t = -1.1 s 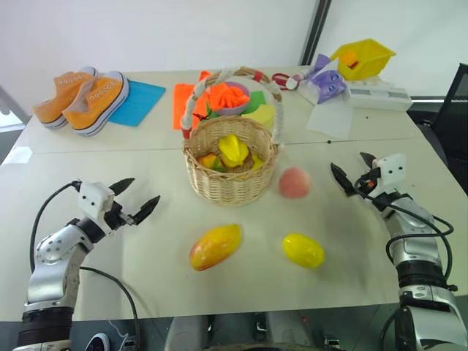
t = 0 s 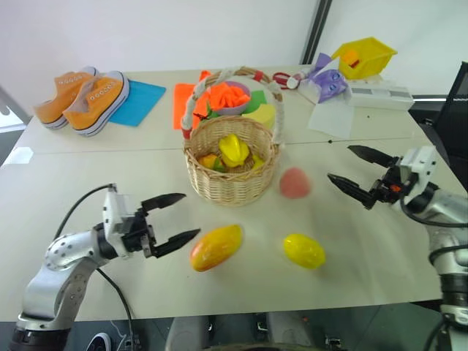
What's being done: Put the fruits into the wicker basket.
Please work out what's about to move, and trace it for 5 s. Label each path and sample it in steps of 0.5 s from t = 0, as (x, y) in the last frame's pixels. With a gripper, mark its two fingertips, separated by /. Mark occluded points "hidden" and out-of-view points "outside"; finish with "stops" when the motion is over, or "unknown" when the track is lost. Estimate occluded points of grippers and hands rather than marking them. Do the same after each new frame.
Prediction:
yellow-orange mango: (216, 247) (216, 247) (216, 247) (220, 246) (222, 170) (229, 129) (233, 149) (230, 163) stops
yellow lemon: (306, 252) (306, 252) (306, 252) (306, 252) (306, 252) (306, 252) (306, 252) (307, 252) (306, 241) (280, 185) (252, 140)
left gripper: (186, 195)/(201, 230) (215, 222)/(223, 260) (218, 224)/(225, 260) (219, 230)/(225, 260) (213, 158)/(230, 183) (218, 118)/(242, 140) (218, 143)/(238, 171) (199, 194)/(210, 237) (191, 225)/(196, 273) (181, 197)/(195, 238) (169, 177)/(190, 210)
right gripper: (327, 174)/(347, 147) (312, 215)/(319, 175) (315, 232)/(314, 186) (319, 244)/(315, 198) (313, 231)/(313, 186) (305, 207)/(312, 166) (301, 224)/(304, 183) (301, 270)/(296, 229) (302, 259)/(301, 223) (273, 202)/(281, 174) (243, 152)/(256, 125)

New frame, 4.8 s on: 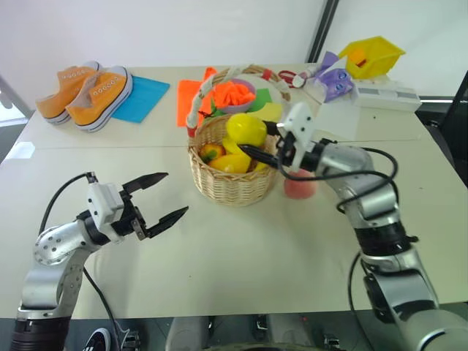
yellow-orange mango: (231, 164) (231, 168) (231, 168) (231, 168) (231, 168) (231, 168) (231, 168) (231, 168) (228, 165) (360, 162) (363, 162)
yellow lemon: (246, 130) (260, 156) (258, 156) (256, 157) (256, 157) (258, 156) (261, 156) (254, 155) (258, 154) (399, 159) (399, 165)
pink peach: (298, 184) (298, 184) (299, 183) (299, 182) (288, 175) (255, 165) (237, 161) (235, 163) (241, 160) (379, 164) (380, 165)
wicker basket: (234, 152) (234, 152) (234, 152) (234, 152) (234, 152) (234, 152) (234, 152) (234, 152) (238, 150) (378, 148) (377, 152)
yellow starfruit: (238, 147) (238, 147) (238, 147) (238, 147) (238, 147) (238, 147) (238, 147) (238, 147) (235, 144) (370, 141) (374, 146)
orange persimmon: (212, 156) (212, 156) (212, 156) (212, 156) (212, 156) (212, 156) (212, 156) (207, 156) (210, 153) (339, 148) (342, 147)
left gripper: (168, 173)/(189, 207) (171, 181)/(192, 214) (181, 188)/(199, 222) (190, 195)/(207, 231) (189, 193)/(207, 228) (179, 182)/(201, 213) (170, 174)/(195, 203) (177, 169)/(202, 198) (179, 172)/(203, 200) (190, 165)/(213, 195) (198, 165)/(218, 195)
right gripper: (237, 145)/(250, 121) (252, 163)/(265, 131) (266, 174)/(280, 146) (280, 186)/(295, 161) (276, 182)/(291, 160) (249, 170)/(265, 142) (245, 156)/(260, 121) (272, 132)/(296, 114) (275, 117)/(285, 114) (430, 126)/(436, 119) (415, 144)/(419, 140)

